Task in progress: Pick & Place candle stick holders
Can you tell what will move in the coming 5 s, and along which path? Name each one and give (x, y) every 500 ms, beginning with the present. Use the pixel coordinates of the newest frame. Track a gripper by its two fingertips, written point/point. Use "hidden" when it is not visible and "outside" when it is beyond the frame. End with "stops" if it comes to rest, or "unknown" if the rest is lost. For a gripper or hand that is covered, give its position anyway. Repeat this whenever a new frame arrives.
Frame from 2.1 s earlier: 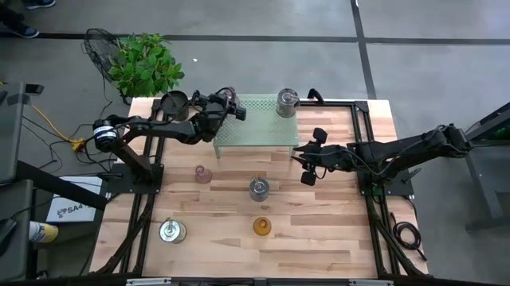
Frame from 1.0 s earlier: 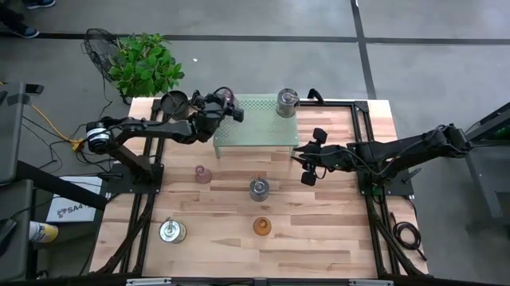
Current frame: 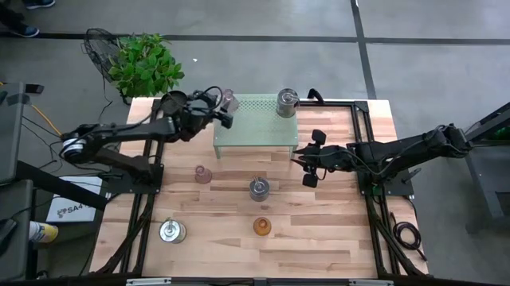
gray glass candle holder: (259, 189) (259, 189) (259, 189) (259, 189) (259, 189) (259, 189) (259, 189) (259, 189) (259, 189) (261, 189) (271, 189)
robot's left gripper: (218, 97)/(229, 103) (225, 120)/(232, 132) (235, 142)/(239, 154) (244, 165)/(242, 179) (248, 178)/(242, 191) (260, 186)/(252, 196) (256, 184)/(248, 194) (240, 180)/(238, 189) (241, 189)/(241, 189) (251, 191)/(251, 191) (261, 190)/(261, 190)

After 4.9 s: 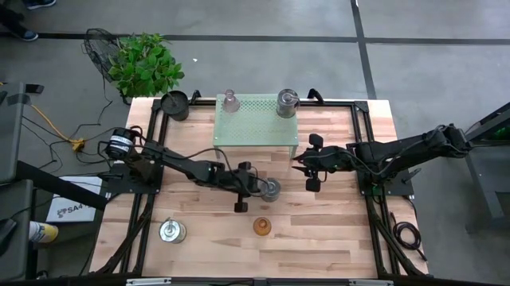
robot's left gripper: (259, 192)/(259, 192) (263, 183)/(263, 183) (243, 157)/(243, 157) (224, 144)/(224, 144) (200, 142)/(200, 142) (189, 140)/(189, 140) (192, 152)/(192, 152) (196, 166)/(196, 166) (194, 176)/(194, 176) (194, 164)/(194, 164) (192, 154)/(192, 154)
robot's right gripper: (291, 167)/(292, 160) (291, 167)/(292, 160) (292, 181)/(290, 174) (286, 189)/(283, 183) (287, 192)/(282, 185) (285, 195)/(280, 189) (285, 195)/(280, 189) (285, 196)/(280, 190) (285, 194)/(280, 189) (284, 191)/(282, 189) (286, 191)/(286, 191)

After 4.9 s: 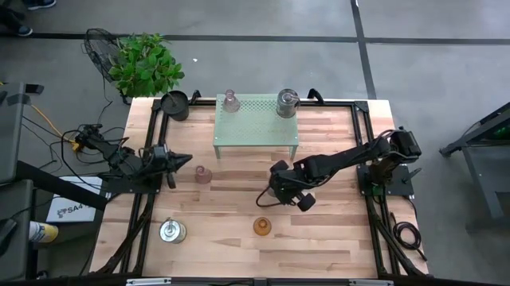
gray glass candle holder: (277, 187) (278, 185) (277, 181) (271, 154) (267, 126) (264, 117) (261, 114) (262, 112) (263, 110) (268, 113) (274, 119)
robot's right gripper: (286, 191)/(286, 191) (286, 189)/(286, 189) (286, 185)/(286, 185) (281, 159)/(281, 159) (275, 128)/(275, 128) (268, 122)/(268, 122) (267, 115)/(267, 115) (268, 114)/(268, 114) (268, 114)/(268, 114) (270, 119)/(270, 119) (281, 123)/(281, 123)

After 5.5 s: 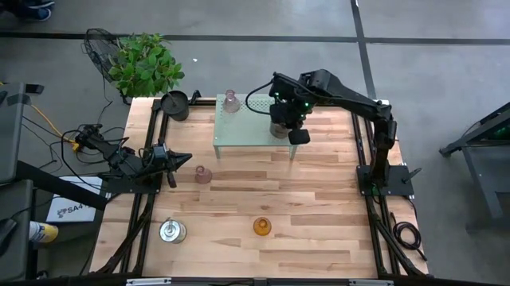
robot's left gripper: (192, 155)/(192, 155) (192, 155)/(192, 155) (192, 155)/(192, 156) (192, 155)/(192, 155) (192, 155)/(192, 155) (192, 155)/(192, 155) (192, 155)/(192, 155) (192, 155)/(192, 155) (192, 155)/(192, 155) (194, 165)/(194, 165) (195, 166)/(195, 166)
robot's right gripper: (284, 127)/(284, 127) (285, 127)/(285, 127) (285, 124)/(285, 124) (285, 126)/(285, 126) (287, 128)/(287, 128) (285, 130)/(285, 129) (287, 129)/(287, 125) (288, 130)/(288, 121) (305, 132)/(305, 123) (306, 165)/(306, 155) (300, 173)/(301, 164)

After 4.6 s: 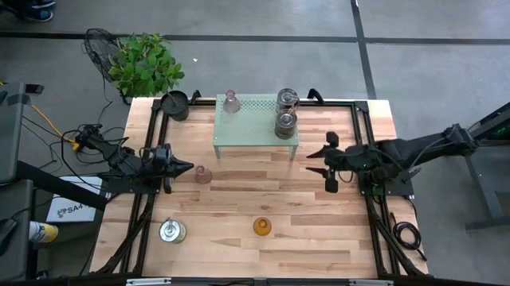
robot's left gripper: (194, 165)/(194, 165) (195, 165)/(195, 165) (201, 172)/(201, 172) (206, 184)/(206, 184) stops
robot's right gripper: (305, 168)/(305, 158) (300, 173)/(301, 164) (303, 180)/(303, 171) (305, 186)/(303, 177) (304, 194)/(301, 185) (298, 204)/(294, 193) (283, 216)/(277, 202) (273, 227)/(267, 212) (267, 234)/(260, 219) (265, 232)/(259, 216) (263, 238)/(256, 222)

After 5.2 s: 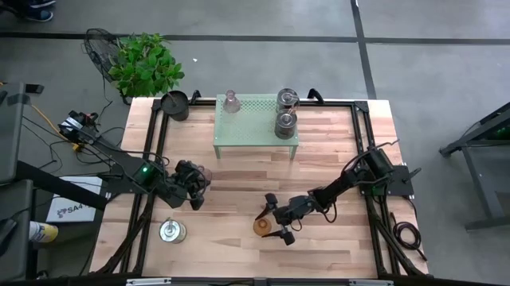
amber glass candlestick holder: (262, 226) (262, 226) (262, 226) (262, 224) (260, 216) (258, 208) (256, 200) (255, 198) stops
robot's left gripper: (211, 183)/(211, 183) (212, 178)/(212, 178) (213, 178)/(213, 178) (216, 177)/(216, 177) (221, 178)/(221, 178) (236, 184)/(236, 184) (248, 183)/(245, 195) (253, 197)/(248, 207) stops
robot's right gripper: (262, 237)/(255, 221) (260, 234)/(255, 220) (258, 234)/(254, 224) (257, 232)/(254, 226) (255, 228)/(253, 222) (252, 215)/(249, 208) (248, 209)/(246, 203) (250, 206)/(247, 200) stops

